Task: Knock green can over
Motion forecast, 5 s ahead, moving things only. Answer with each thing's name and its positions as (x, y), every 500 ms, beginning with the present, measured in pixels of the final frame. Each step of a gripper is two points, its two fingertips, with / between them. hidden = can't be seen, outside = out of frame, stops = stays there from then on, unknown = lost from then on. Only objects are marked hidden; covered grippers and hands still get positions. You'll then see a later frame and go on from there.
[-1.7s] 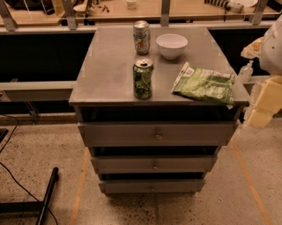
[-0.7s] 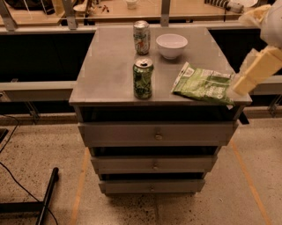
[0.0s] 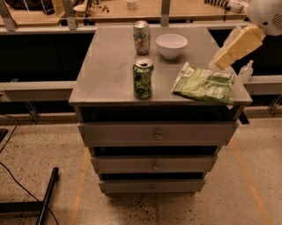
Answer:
robot gripper: (211, 67)/(232, 4) (203, 61)/(229, 4) (193, 60)/(222, 10) (182, 61)/(212, 18) (171, 63)/(202, 26) (160, 74)/(184, 38) (148, 86)/(165, 49) (146, 85)/(164, 49) (141, 86)/(160, 50) (136, 84)/(155, 53) (134, 78)/(147, 56)

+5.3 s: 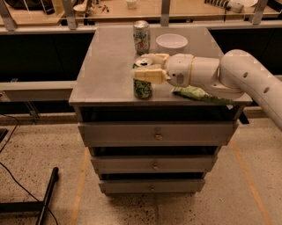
green can: (143, 79) (144, 72) (145, 60) (147, 51) (145, 53) (140, 56) (131, 61) (129, 69) (128, 73) (127, 74) (126, 75)
robot gripper: (132, 73)/(141, 58) (133, 66)/(142, 52) (131, 54)/(140, 39) (132, 47)/(138, 31) (130, 50)/(136, 34) (125, 56)/(130, 39) (118, 68)/(121, 51) (117, 79)/(119, 61) (117, 85)/(118, 63) (117, 87)/(118, 61) (116, 90)/(118, 59)

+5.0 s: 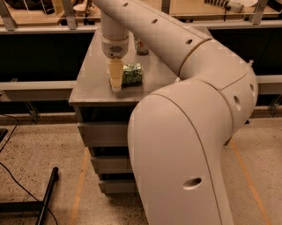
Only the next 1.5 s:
robot gripper: (116, 90)/(118, 59) (117, 90)/(118, 59) (122, 85)/(123, 53) (127, 80)/(128, 47)

